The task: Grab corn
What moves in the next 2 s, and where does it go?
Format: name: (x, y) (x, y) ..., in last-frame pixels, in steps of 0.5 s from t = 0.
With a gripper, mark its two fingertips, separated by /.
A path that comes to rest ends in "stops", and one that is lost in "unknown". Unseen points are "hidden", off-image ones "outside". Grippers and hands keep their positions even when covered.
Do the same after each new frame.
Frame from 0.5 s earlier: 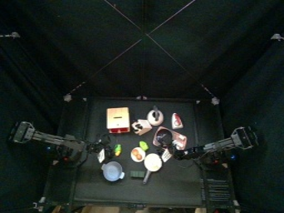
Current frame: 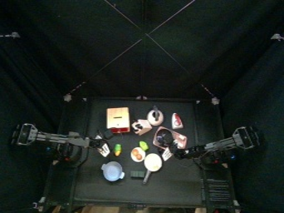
robot's left gripper: (113, 146)/(116, 152) (115, 143)/(120, 149) (116, 146)/(124, 151) stops

